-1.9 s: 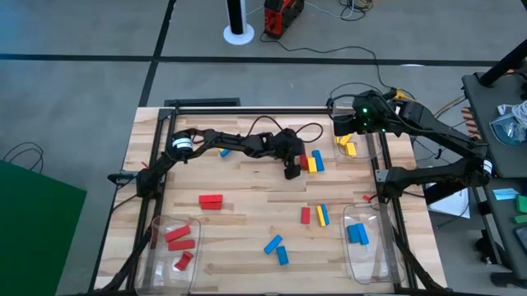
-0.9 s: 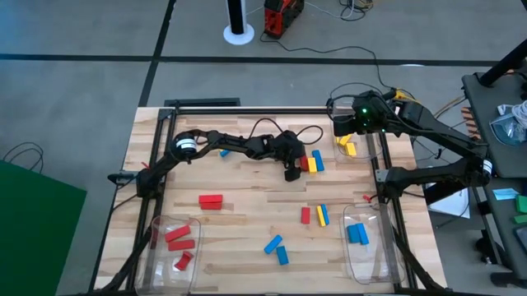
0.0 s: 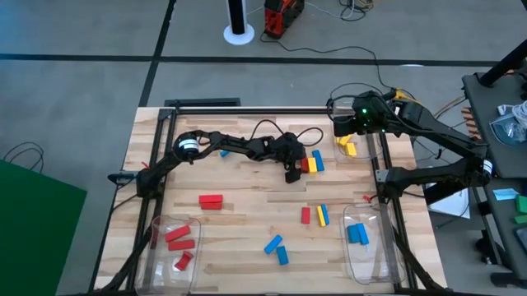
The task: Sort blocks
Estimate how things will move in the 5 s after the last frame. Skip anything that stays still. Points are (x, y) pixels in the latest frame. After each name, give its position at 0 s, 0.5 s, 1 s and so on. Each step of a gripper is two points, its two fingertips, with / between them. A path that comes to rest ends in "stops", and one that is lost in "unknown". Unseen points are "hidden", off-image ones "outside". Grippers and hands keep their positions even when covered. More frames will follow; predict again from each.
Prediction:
red block: (304, 165) (298, 160) (291, 157) (257, 178) (208, 224) (188, 248) (179, 263) hidden hidden hidden hidden
left gripper: (301, 158)/(302, 171) (296, 153)/(298, 167) (289, 150)/(291, 165) (257, 170)/(255, 186) (211, 217)/(204, 232) (192, 241)/(183, 255) (183, 255)/(173, 270) (184, 250)/(174, 270) (194, 237)/(182, 264) (208, 213)/(200, 241) (223, 181)/(223, 206)
right gripper: (341, 120)/(343, 134) (341, 120)/(343, 134) (341, 121)/(342, 136) (340, 123)/(342, 138) (340, 123)/(342, 139) (340, 123)/(342, 139) (340, 123)/(342, 139) (340, 121)/(341, 138) (339, 119)/(340, 134) (333, 119)/(336, 135) (324, 121)/(328, 137)

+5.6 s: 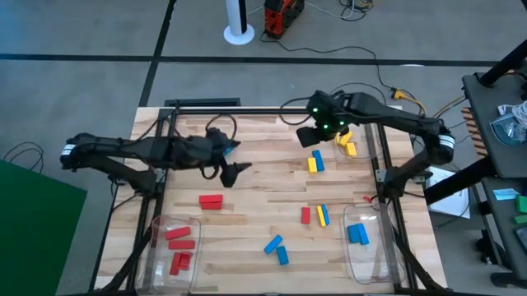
left gripper: (241, 142)/(252, 164) (237, 128)/(249, 148) (234, 118)/(247, 136) (238, 121)/(250, 140) (239, 125)/(251, 144) (240, 138)/(247, 160) (240, 160)/(244, 181) (237, 178)/(244, 198) (228, 183)/(239, 201) (220, 186)/(233, 202) (216, 187)/(230, 202)
right gripper: (313, 123)/(319, 140) (307, 144)/(319, 157) (303, 167)/(319, 176) (304, 195)/(324, 197) (301, 198)/(321, 200) (302, 203)/(322, 204) (301, 206)/(321, 209) (296, 207)/(315, 214) (288, 217)/(304, 227) (278, 233)/(293, 246) (274, 243)/(284, 258)

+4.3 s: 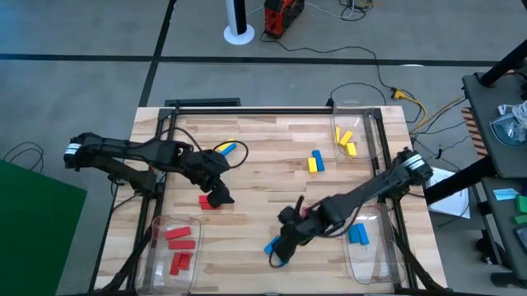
left gripper: (222, 185)/(235, 201) (217, 187)/(231, 202) (216, 187)/(230, 202) (216, 187)/(230, 202) (216, 187)/(231, 202) (220, 186)/(233, 202) (229, 181)/(239, 197) (234, 174)/(244, 190) (234, 168)/(246, 183) (235, 164)/(247, 177) (236, 160)/(249, 172)
right gripper: (282, 228)/(298, 239) (273, 242)/(286, 255) (277, 245)/(282, 262) (279, 247)/(283, 262) (279, 244)/(283, 260) (294, 229)/(300, 244) (331, 210)/(338, 224) (360, 211)/(363, 225) (379, 224)/(374, 239) (377, 224)/(372, 241) (372, 214)/(369, 235)

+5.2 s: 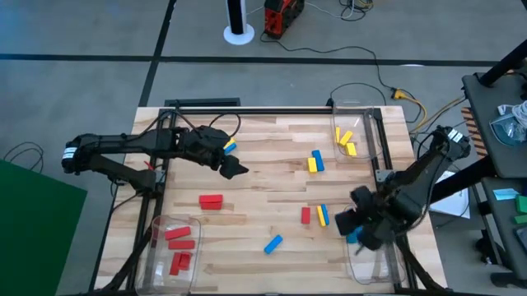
left gripper: (236, 158)/(249, 170) (240, 155)/(253, 168) (236, 147)/(249, 159) (224, 140)/(238, 151) (218, 139)/(232, 150) (217, 142)/(230, 152) (217, 143)/(229, 152) (219, 144)/(231, 153) (221, 142)/(231, 151) stops
right gripper: (371, 210)/(368, 233) (345, 178)/(352, 197) (336, 153)/(348, 169) (326, 151)/(336, 167) (322, 150)/(331, 166) (321, 150)/(331, 166) (321, 150)/(331, 166) (321, 150)/(330, 166) (319, 150)/(328, 167) stops

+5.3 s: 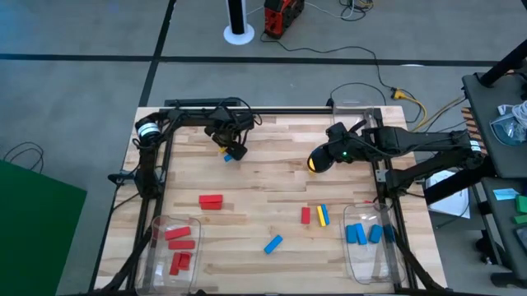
yellow block: (226, 147) hidden hidden (272, 131) (286, 139) (288, 138) (290, 137) (290, 137) hidden hidden (294, 141)
left gripper: (225, 143)/(230, 150) (232, 137)/(236, 144) (247, 129)/(251, 137) (272, 127)/(272, 135) (285, 135)/(285, 144) (287, 134)/(287, 143) (289, 133)/(289, 142) (290, 134)/(290, 143) (291, 135)/(291, 145) (290, 132)/(290, 147) (287, 130)/(288, 147)
right gripper: (318, 150)/(325, 168) (318, 150)/(325, 168) (316, 147)/(323, 164) (307, 142)/(315, 154) (294, 140)/(304, 147) (288, 141)/(300, 143) (288, 141)/(299, 141) (289, 140)/(298, 141) (291, 141)/(297, 141) (292, 141)/(298, 141) (306, 136)/(311, 137)

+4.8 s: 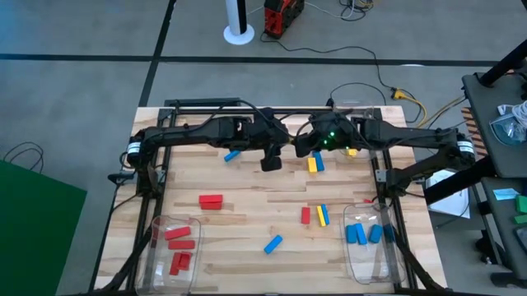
yellow block: (294, 141) hidden hidden (343, 132) (343, 145) stops
left gripper: (289, 131)/(290, 148) (284, 130)/(285, 146) (282, 131)/(283, 147) (280, 131)/(282, 147) (279, 132)/(282, 147) (266, 128)/(273, 143) (249, 132)/(258, 147) (232, 138)/(242, 153) (230, 145)/(238, 158) (229, 149)/(236, 160) (230, 150)/(235, 159)
right gripper: (292, 141)/(298, 141) (326, 129)/(331, 132) (333, 131)/(338, 133) (340, 132)/(345, 134) (338, 134)/(351, 139) (336, 129)/(347, 140) stops

